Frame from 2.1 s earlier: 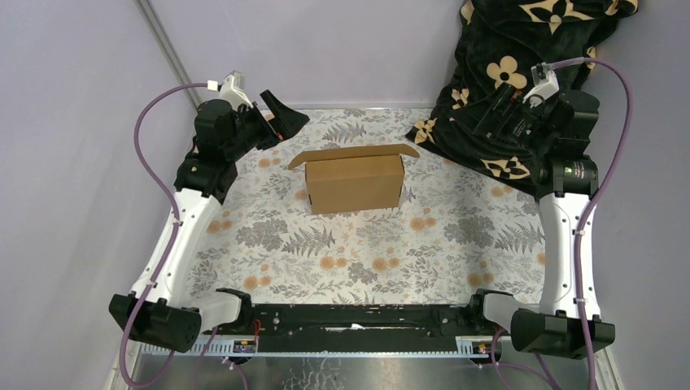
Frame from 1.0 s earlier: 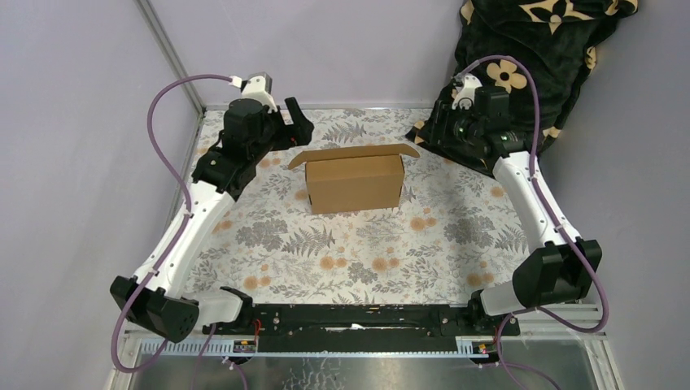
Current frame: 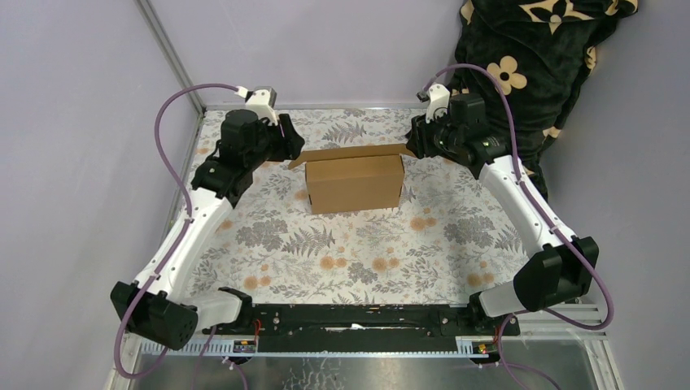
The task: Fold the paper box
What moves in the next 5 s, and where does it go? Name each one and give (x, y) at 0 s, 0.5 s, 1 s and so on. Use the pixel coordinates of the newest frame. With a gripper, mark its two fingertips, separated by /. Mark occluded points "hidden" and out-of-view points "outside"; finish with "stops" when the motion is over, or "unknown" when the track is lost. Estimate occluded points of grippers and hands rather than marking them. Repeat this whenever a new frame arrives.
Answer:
robot's left gripper: (285, 138)/(302, 139) (282, 134)/(300, 137) (285, 136)/(303, 139) (286, 136)/(303, 140) (287, 137)/(304, 140) (289, 152)/(299, 153) (290, 151)/(298, 152) (292, 152)/(299, 153) stops

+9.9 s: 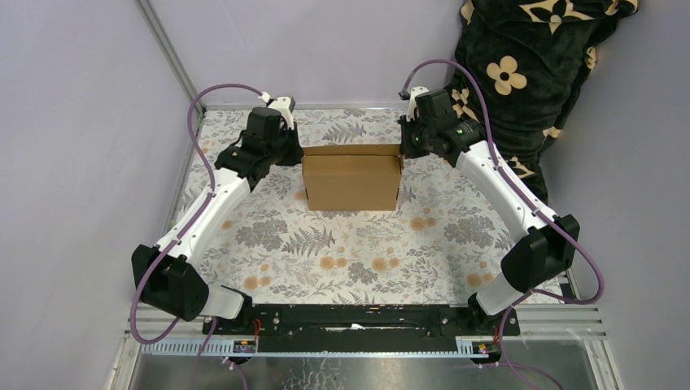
robot's left gripper: (303, 152)/(303, 152) (303, 153)/(303, 153) (304, 153)/(304, 153) (304, 153)/(304, 153) (304, 153)/(304, 153) (304, 152)/(304, 152) (304, 152)/(304, 152) (304, 153)/(304, 153) (308, 164)/(308, 164) (309, 171)/(309, 171) (313, 171)/(313, 171)
robot's right gripper: (401, 151)/(401, 151) (401, 151)/(401, 151) (400, 151)/(400, 151) (400, 151)/(400, 151) (399, 150)/(399, 150) (399, 151)/(399, 151) (399, 152)/(399, 152) (400, 152)/(400, 152) (403, 161)/(403, 161) (401, 166)/(404, 165) (390, 166)/(408, 162)

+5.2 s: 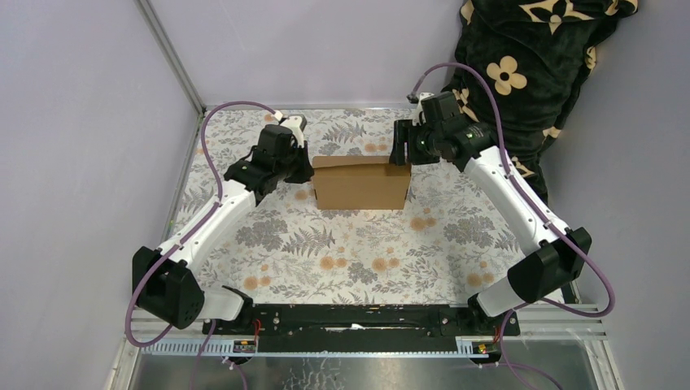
robot's right gripper: (392, 159)/(412, 158) (400, 160)/(420, 161) (399, 160)/(419, 161) (399, 164)/(413, 166) (398, 167)/(412, 168) (398, 166)/(411, 167) (397, 166)/(410, 167) (398, 166)/(410, 167) (397, 167)/(409, 168) (397, 171)/(412, 172) (403, 160)/(418, 161)

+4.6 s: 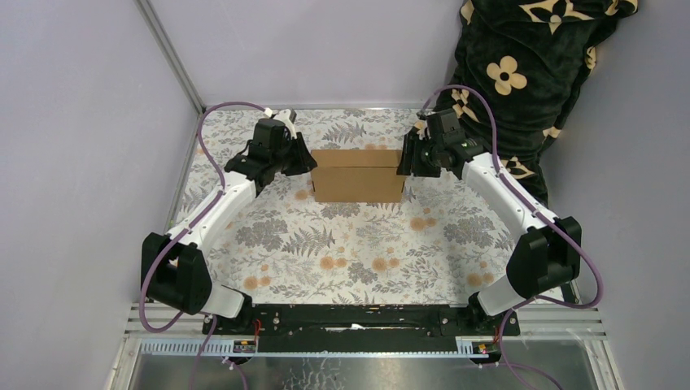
robot's right gripper: (399, 172)/(415, 173) (405, 154)/(418, 155) (408, 159)/(414, 160) (407, 160)/(413, 160) (401, 149)/(410, 149) (363, 160)/(371, 158) (361, 169)/(369, 168) (358, 153)/(366, 152) (358, 161)/(366, 160) (384, 158)/(394, 156) (410, 161)/(420, 160)

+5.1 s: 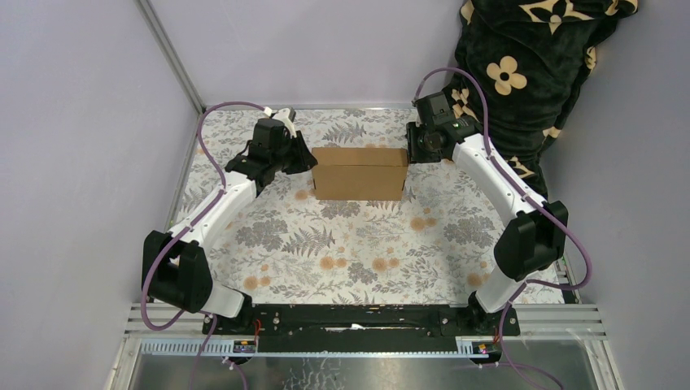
brown cardboard box: (359, 173) (359, 173) (359, 173) (359, 173) (361, 178) (362, 187) stops
robot's left gripper: (311, 161)/(315, 161) (311, 161)/(315, 161) (310, 161)/(315, 161) (311, 163)/(315, 162) (313, 177)/(318, 176) (304, 224)/(313, 222) (293, 196)/(319, 190) (283, 207)/(308, 202) (274, 197)/(300, 188) (246, 186)/(271, 173) (245, 184)/(270, 178)
robot's right gripper: (410, 161)/(420, 160) (407, 158)/(419, 158) (401, 159)/(412, 158) (402, 160)/(410, 160) (404, 173)/(413, 173) (404, 213)/(415, 212) (395, 195)/(423, 193) (405, 205)/(433, 201) (420, 186)/(448, 188) (465, 181)/(493, 192) (465, 192)/(492, 202)

